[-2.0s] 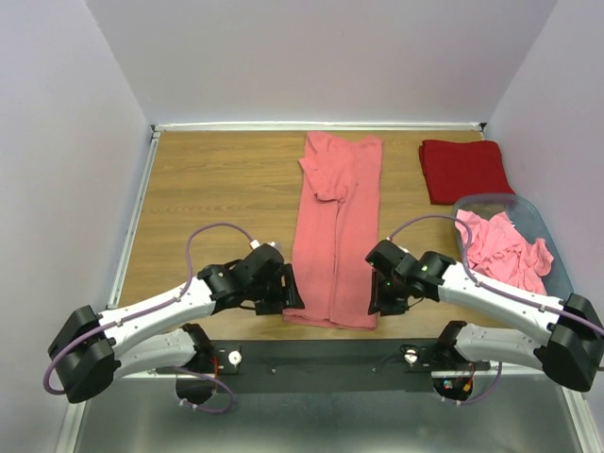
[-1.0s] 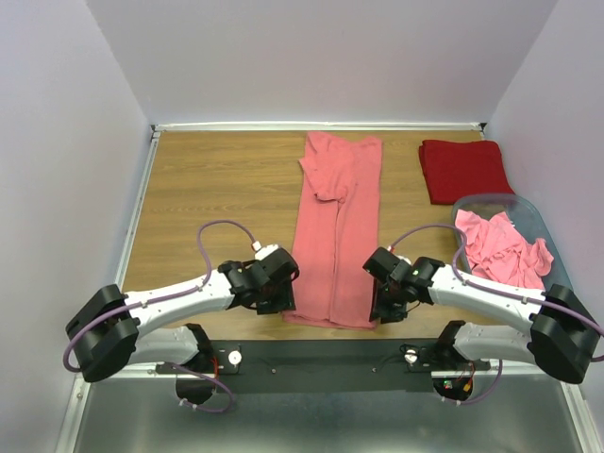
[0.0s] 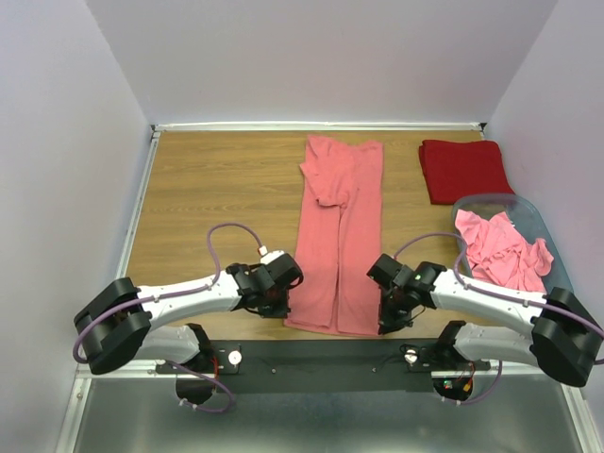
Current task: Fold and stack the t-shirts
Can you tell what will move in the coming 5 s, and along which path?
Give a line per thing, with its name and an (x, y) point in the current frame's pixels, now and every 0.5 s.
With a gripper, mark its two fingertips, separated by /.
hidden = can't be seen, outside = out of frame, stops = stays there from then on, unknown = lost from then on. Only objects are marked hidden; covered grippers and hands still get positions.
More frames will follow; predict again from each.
robot's left gripper: (286, 316)/(286, 316) (287, 329)/(298, 329) (292, 245)/(311, 238) (312, 209)/(324, 204) (317, 207)/(326, 203) (316, 210)/(325, 206) (320, 205)/(320, 205) (314, 202)/(315, 201) (293, 208)/(316, 201) (270, 292)/(296, 291) (277, 320)/(298, 320)
robot's right gripper: (382, 331)/(382, 331) (375, 323)/(381, 324) (371, 265)/(381, 267) (371, 285)/(386, 288) (377, 312)/(390, 315) (377, 311)/(390, 314) (377, 311)/(390, 314) (377, 311)/(390, 315) (375, 307)/(387, 310) (385, 314)/(397, 318) (379, 326)/(392, 329)

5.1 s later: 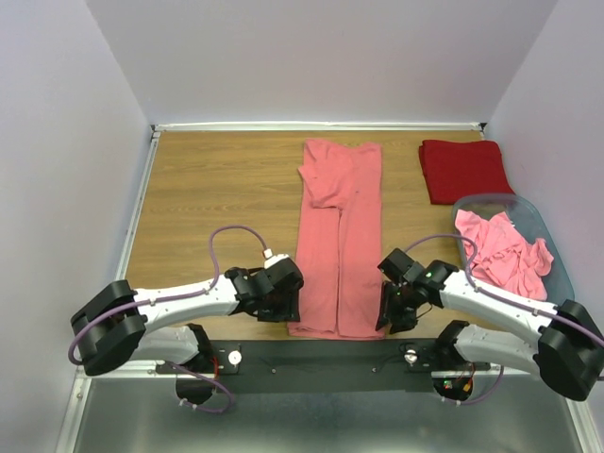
coral pink t-shirt: (339, 241) (339, 241) (337, 245) (333, 231) (334, 216) stops
robot's left gripper: (280, 320)/(299, 320) (292, 326)/(303, 327) (292, 335)/(292, 335) (289, 272)/(289, 272) (292, 225)/(292, 225) (292, 226)/(292, 226) (291, 227)/(291, 227) (278, 224)/(300, 222) (306, 239)/(306, 239) (308, 258)/(308, 258) (316, 264)/(316, 264)
robot's right gripper: (377, 327)/(390, 330) (377, 334)/(386, 336) (382, 335)/(382, 335) (371, 284)/(371, 284) (378, 239)/(378, 239) (375, 236)/(375, 236) (372, 234)/(372, 234) (366, 232)/(378, 232) (354, 229)/(359, 230) (348, 242)/(350, 242) (358, 191)/(361, 191)

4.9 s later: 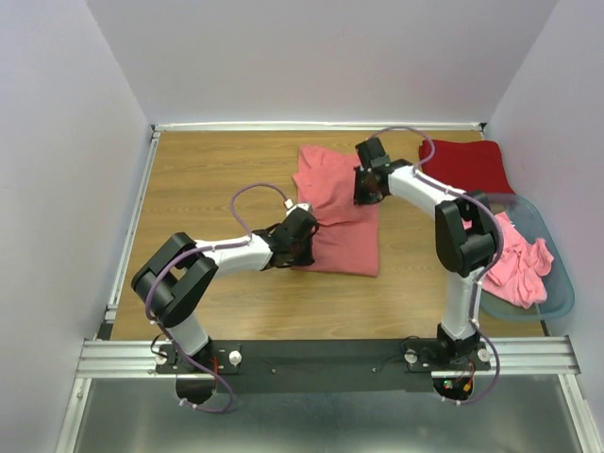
coral pink t-shirt: (336, 212) (335, 221) (335, 221) (336, 220) (337, 217) (337, 215) (329, 220) (322, 219) (323, 217) stops
robot's left gripper: (313, 261)/(313, 261) (312, 258)/(316, 258) (323, 254)/(324, 254) (322, 232)/(323, 232) (313, 211)/(320, 210) (310, 260)/(310, 260) (301, 271)/(301, 271) (291, 240)/(296, 238) (288, 230)/(289, 230) (287, 224)/(290, 223) (299, 235)/(306, 233)
robot's right gripper: (355, 204)/(357, 204) (358, 204)/(361, 204) (365, 226)/(368, 227) (370, 242)/(373, 243) (364, 261)/(365, 261) (365, 272)/(365, 272) (363, 273)/(363, 273) (357, 239)/(357, 239) (348, 223)/(348, 223) (362, 215)/(362, 215) (359, 245)/(359, 245)

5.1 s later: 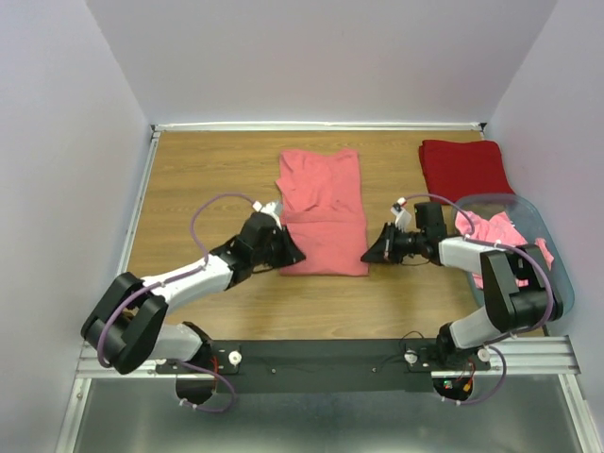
coral pink t-shirt: (322, 213) (325, 213) (326, 213) (326, 213) (326, 213) (326, 213) (326, 213) (326, 231) (324, 263) (318, 252) (316, 242)
robot's left gripper: (302, 256)/(304, 255) (291, 277)/(292, 277) (277, 266)/(295, 260) (286, 274)/(299, 271) (288, 274)/(299, 271) (297, 270)/(297, 270) (297, 271)/(297, 271) (293, 292)/(293, 292) (295, 330)/(295, 330) (283, 285)/(283, 285) (273, 250)/(273, 250)
robot's right gripper: (361, 258)/(361, 258) (370, 269)/(370, 269) (379, 251)/(391, 254) (378, 264)/(392, 267) (369, 270)/(384, 271) (368, 269)/(383, 271) (368, 272)/(376, 273) (378, 289)/(378, 289) (391, 302)/(391, 302) (371, 253)/(371, 253) (359, 216)/(359, 216)

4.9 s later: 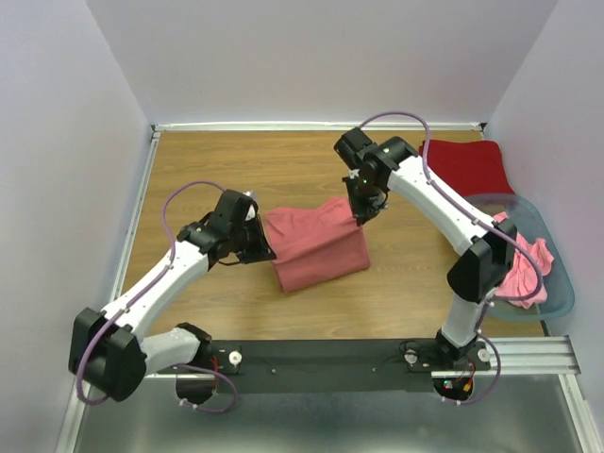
coral pink t-shirt: (316, 243) (315, 235) (315, 233) (314, 230) (315, 226) (317, 225) stops
robot's left gripper: (274, 256)/(274, 256) (271, 232)/(271, 232) (271, 228)/(271, 228) (272, 222)/(272, 222) (273, 216)/(273, 216) (276, 217)/(276, 217) (255, 208)/(279, 203) (293, 234)/(293, 234) (294, 238)/(296, 238) (295, 196)/(297, 196) (293, 201)/(294, 201)
robot's right gripper: (361, 223)/(361, 223) (354, 204)/(354, 204) (351, 210)/(351, 210) (354, 212)/(354, 212) (358, 208)/(358, 208) (361, 214)/(361, 214) (355, 211)/(370, 209) (328, 223)/(331, 223) (349, 182)/(355, 183) (331, 192)/(336, 193) (348, 199)/(350, 202)

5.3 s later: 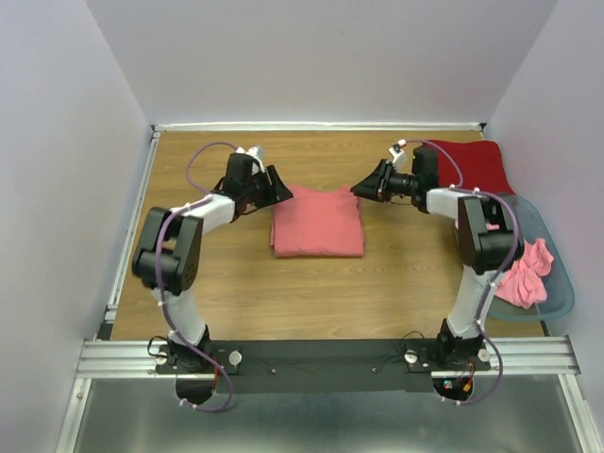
robot's left gripper: (280, 199)/(292, 195) (291, 246)/(291, 246) (279, 248)/(282, 247) (315, 216)/(338, 220) (360, 238)/(375, 248) (363, 246)/(376, 256) (366, 250)/(374, 255) (350, 247)/(364, 254) (349, 244)/(364, 253) (356, 247)/(367, 254) (356, 251)/(356, 251)
robot's right gripper: (351, 191)/(353, 194) (338, 238)/(340, 239) (355, 242)/(358, 245) (390, 204)/(415, 212) (407, 229)/(436, 239) (405, 229)/(434, 239) (402, 230)/(430, 240) (401, 228)/(428, 239) (407, 226)/(435, 238) (409, 226)/(437, 238) (394, 229)/(419, 241)

